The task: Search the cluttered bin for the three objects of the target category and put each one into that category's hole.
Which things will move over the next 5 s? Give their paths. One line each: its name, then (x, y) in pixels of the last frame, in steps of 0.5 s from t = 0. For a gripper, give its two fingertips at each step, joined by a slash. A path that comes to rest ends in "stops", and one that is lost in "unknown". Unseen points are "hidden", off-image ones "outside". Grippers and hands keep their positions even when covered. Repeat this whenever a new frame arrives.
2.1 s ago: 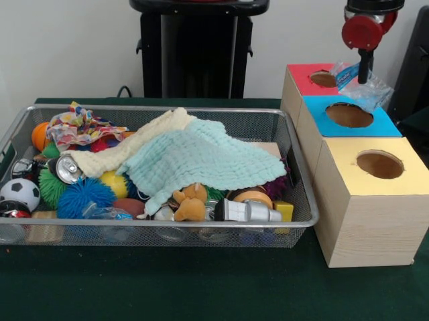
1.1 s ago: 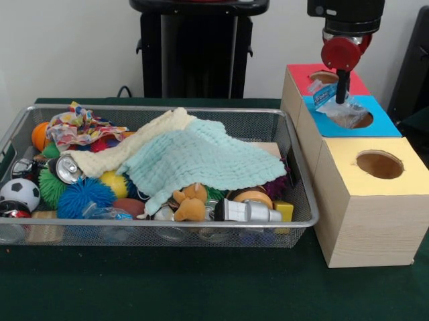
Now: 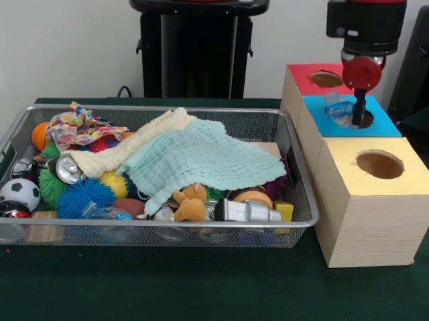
gripper: (359, 125)/(359, 125) (347, 150)/(343, 158) (347, 150)/(342, 160) (345, 141)/(340, 152) (341, 107)/(335, 117) (344, 91)/(339, 100) (300, 94)/(290, 102) (253, 100)/(240, 108) (228, 104)/(215, 112) (208, 129)/(195, 139) (201, 152)/(187, 164)

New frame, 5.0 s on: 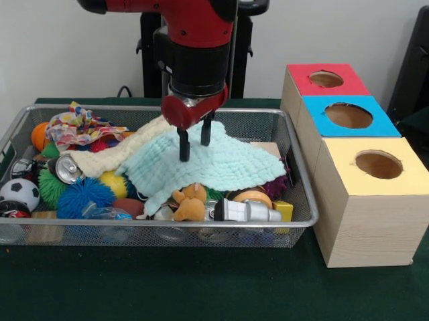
gripper: (202, 147)/(188, 159) (196, 171)/(183, 185) (181, 197)/(170, 213) (157, 206)/(147, 222) (145, 194)/(138, 209) (153, 189)/(148, 204) (153, 194)/(148, 210) (143, 199)/(136, 215) (139, 199)/(131, 215) (135, 196)/(127, 212) (127, 159)/(116, 173)

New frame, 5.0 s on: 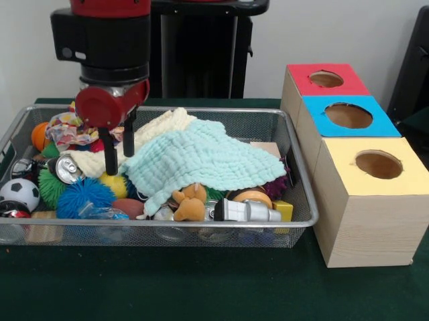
gripper: (127, 160)/(116, 174) (133, 160)/(122, 174) (140, 180)/(132, 196) (134, 194)/(126, 211) (121, 201)/(116, 217) (120, 202)/(115, 219) (112, 206)/(107, 223) (106, 222)/(101, 240) (109, 230)/(106, 247) (89, 196)/(85, 210) (65, 177)/(60, 191)

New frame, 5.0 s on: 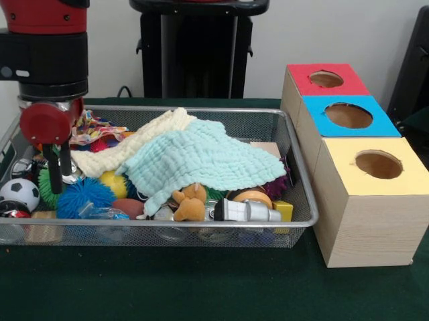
gripper: (65, 177)/(60, 191) (92, 188)/(89, 201) (122, 184)/(123, 197) (129, 182)/(131, 195) (129, 182)/(131, 195) (128, 183)/(130, 196) (122, 190)/(123, 203) (119, 197)/(119, 210) (133, 205)/(133, 219) (134, 209)/(134, 223) (132, 210)/(132, 224)

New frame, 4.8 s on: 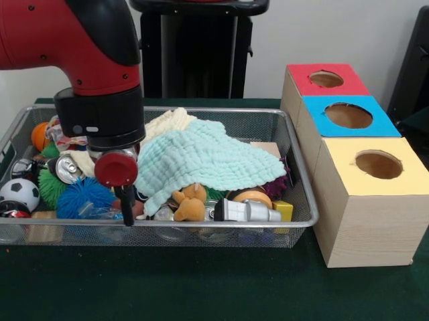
gripper: (133, 209)/(133, 224) (121, 211)/(120, 226) (97, 210)/(94, 225) (87, 210)/(83, 224) (93, 207)/(91, 220) (113, 189)/(115, 202) (130, 190)/(133, 203) (128, 203)/(130, 216) (125, 201)/(126, 215) (104, 183)/(105, 197) (96, 174)/(96, 189)

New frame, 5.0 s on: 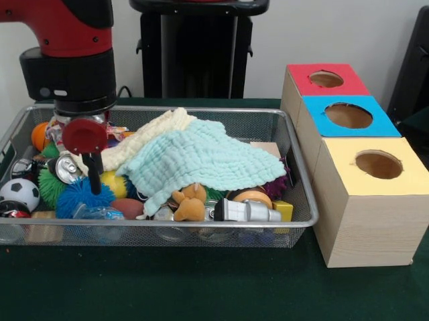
gripper: (99, 177)/(99, 191) (124, 193)/(125, 207) (129, 198)/(130, 212) (126, 188)/(128, 204) (124, 189)/(126, 206) (110, 211)/(109, 228) (114, 221)/(112, 239) (112, 217)/(110, 233) (111, 196)/(111, 210) (107, 190)/(108, 204) (112, 193)/(113, 207)

